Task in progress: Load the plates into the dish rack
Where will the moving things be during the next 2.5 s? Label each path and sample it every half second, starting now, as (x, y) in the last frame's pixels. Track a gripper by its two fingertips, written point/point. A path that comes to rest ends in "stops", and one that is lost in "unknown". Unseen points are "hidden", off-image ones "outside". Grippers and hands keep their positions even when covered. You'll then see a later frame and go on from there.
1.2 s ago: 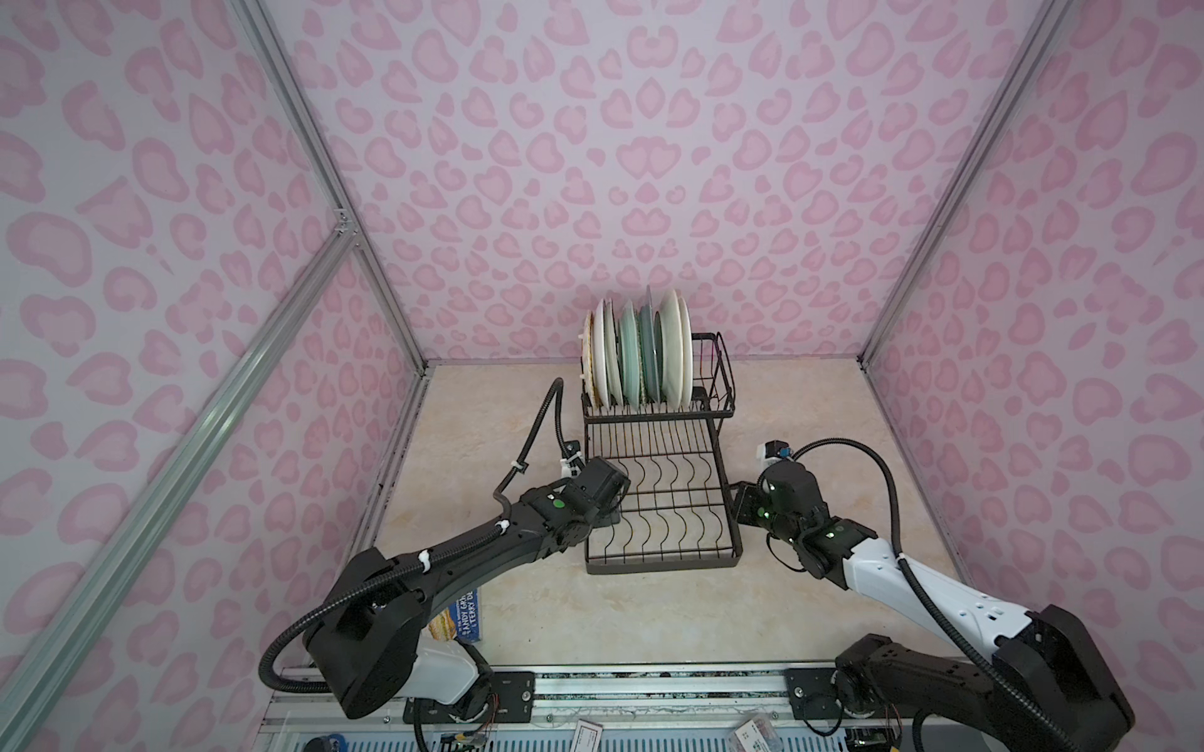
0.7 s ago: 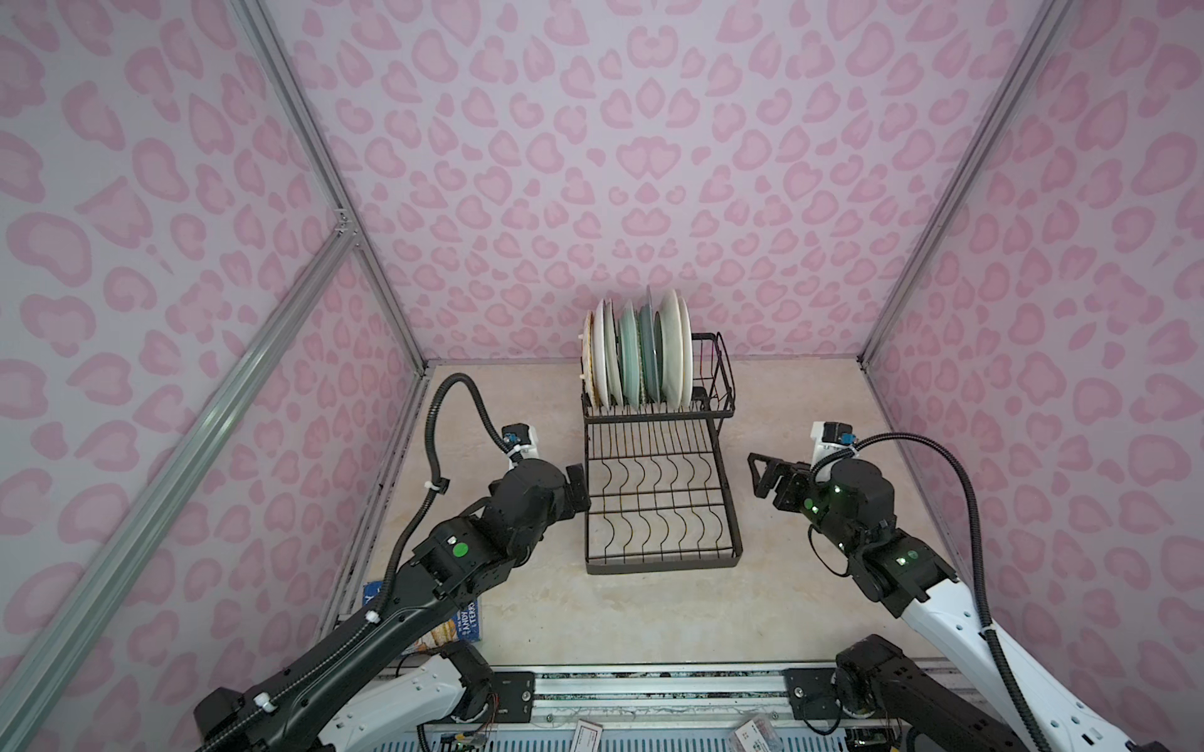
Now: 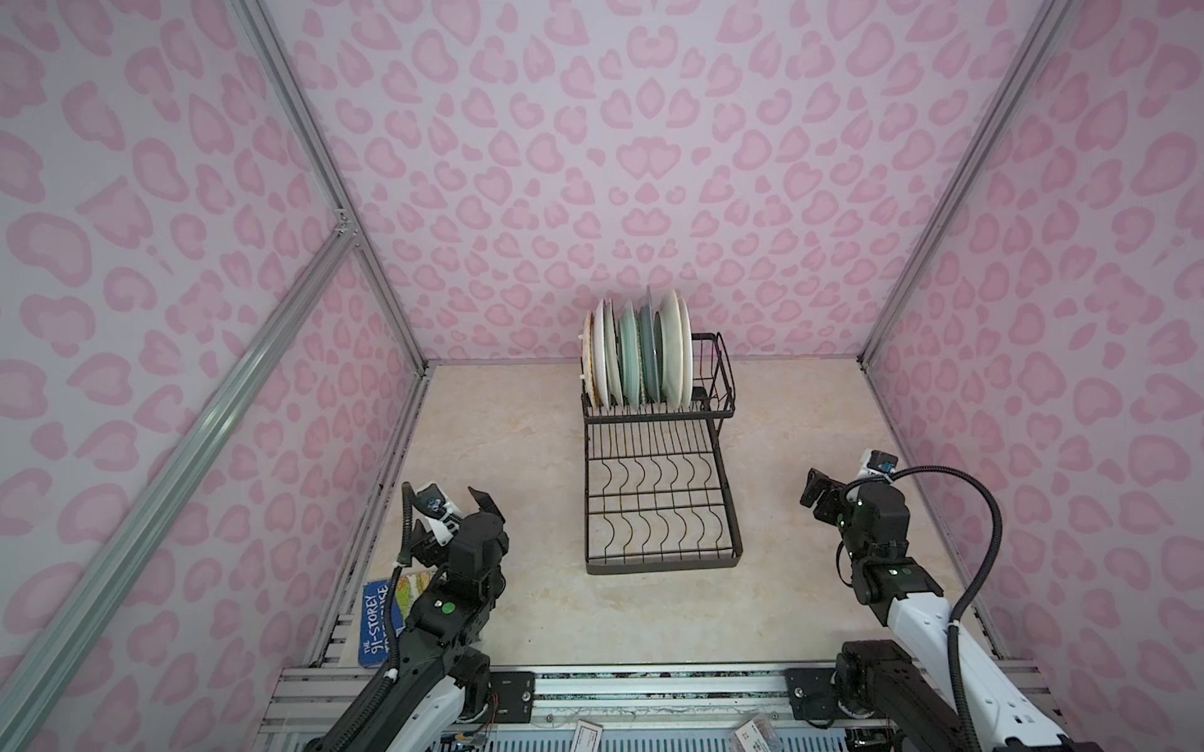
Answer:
robot's left gripper: (422, 519)/(472, 489) (434, 503)/(484, 483) (446, 481)/(496, 468) (442, 465)/(489, 452) stops
robot's right gripper: (813, 471)/(861, 489) (816, 469)/(865, 485) (809, 467)/(859, 478) (794, 447)/(843, 451) (788, 455)/(837, 458) (788, 455)/(836, 458)

